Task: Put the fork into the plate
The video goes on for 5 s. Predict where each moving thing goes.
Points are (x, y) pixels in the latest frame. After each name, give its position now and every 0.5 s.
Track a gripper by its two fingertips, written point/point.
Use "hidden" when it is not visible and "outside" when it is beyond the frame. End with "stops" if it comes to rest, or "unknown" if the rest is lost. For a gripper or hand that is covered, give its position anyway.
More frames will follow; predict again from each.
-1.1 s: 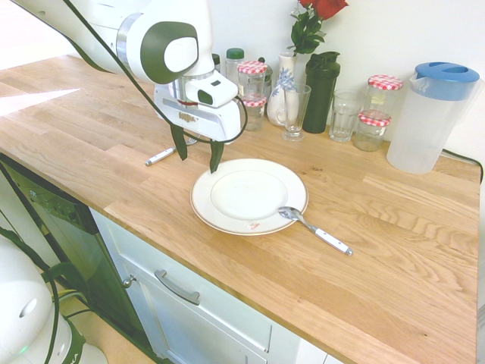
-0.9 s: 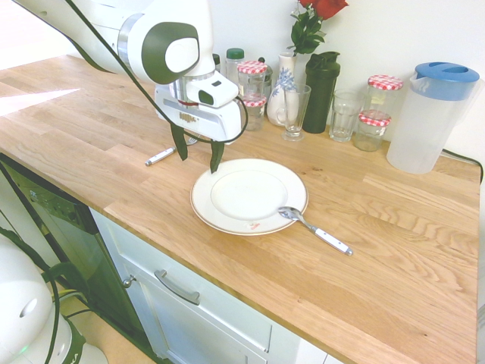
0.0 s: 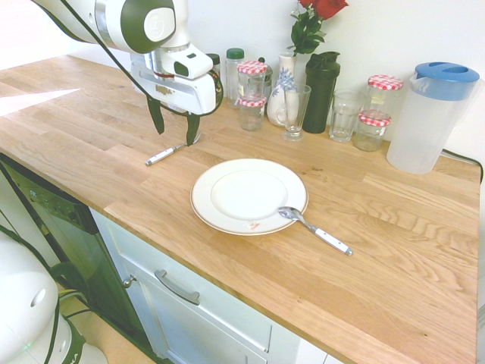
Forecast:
white-handled fork: (174, 149) (174, 149) (174, 149) (174, 149) (174, 149) (174, 150) (174, 148) (176, 146) (179, 146) (197, 161) (214, 176)
gripper: (189, 142)/(163, 131) (167, 136)/(143, 126) (164, 146)/(143, 137) (170, 153)/(150, 143) (173, 157)/(153, 147) (171, 156)/(158, 149) (167, 153)/(163, 151) (166, 151)/(166, 151) (171, 149)/(171, 148) (187, 167)/(186, 166) (208, 182)/(207, 181)

